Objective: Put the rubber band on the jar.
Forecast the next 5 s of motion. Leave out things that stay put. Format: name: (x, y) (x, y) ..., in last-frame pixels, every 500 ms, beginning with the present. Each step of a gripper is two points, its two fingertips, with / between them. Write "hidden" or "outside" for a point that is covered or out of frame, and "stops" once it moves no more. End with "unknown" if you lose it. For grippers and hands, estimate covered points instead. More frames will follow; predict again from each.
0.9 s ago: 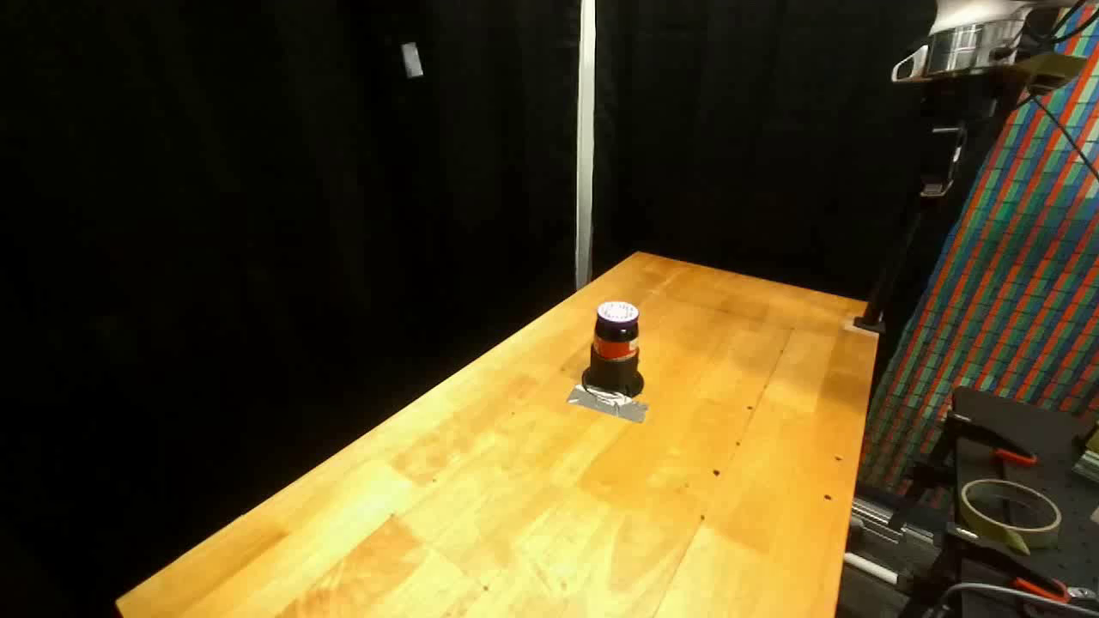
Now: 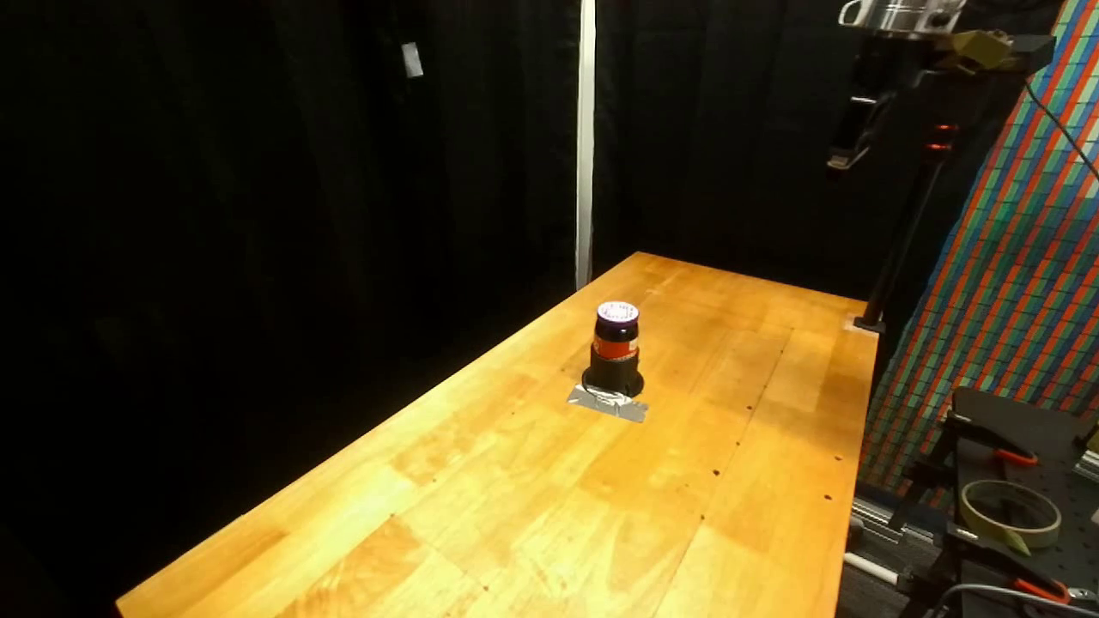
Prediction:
rubber band: (845, 158) (707, 193) (646, 253) (624, 283) (615, 298) (608, 309) (608, 319) (609, 321) (604, 318) (613, 324) (630, 333)
gripper: (851, 170)/(836, 183) (707, 199)/(684, 217) (654, 250)/(629, 270) (634, 279)/(608, 299) (620, 296)/(593, 315) (618, 308)/(591, 328) (616, 313)/(588, 333) (623, 318)/(595, 339) (615, 313)/(585, 333) (623, 321)/(593, 342) (663, 327)/(636, 349)

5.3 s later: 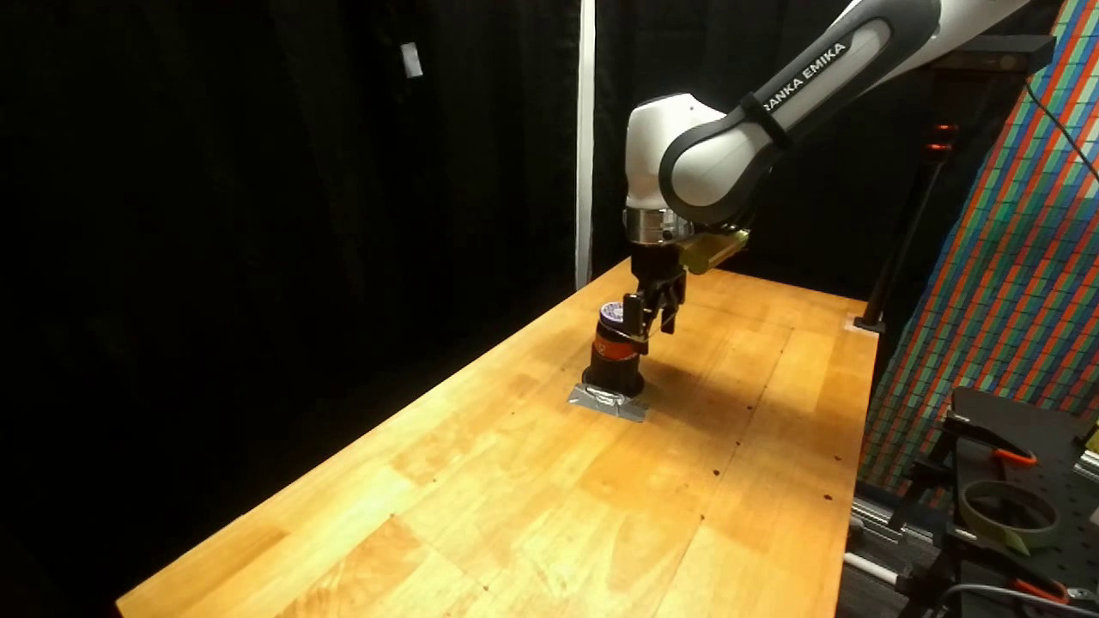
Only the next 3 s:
gripper: (668, 331)/(643, 352) (664, 344)/(655, 353) (656, 341)/(656, 341) (654, 337)/(654, 337) (663, 324)/(663, 324) (669, 320)/(668, 320) (673, 316)/(673, 316)

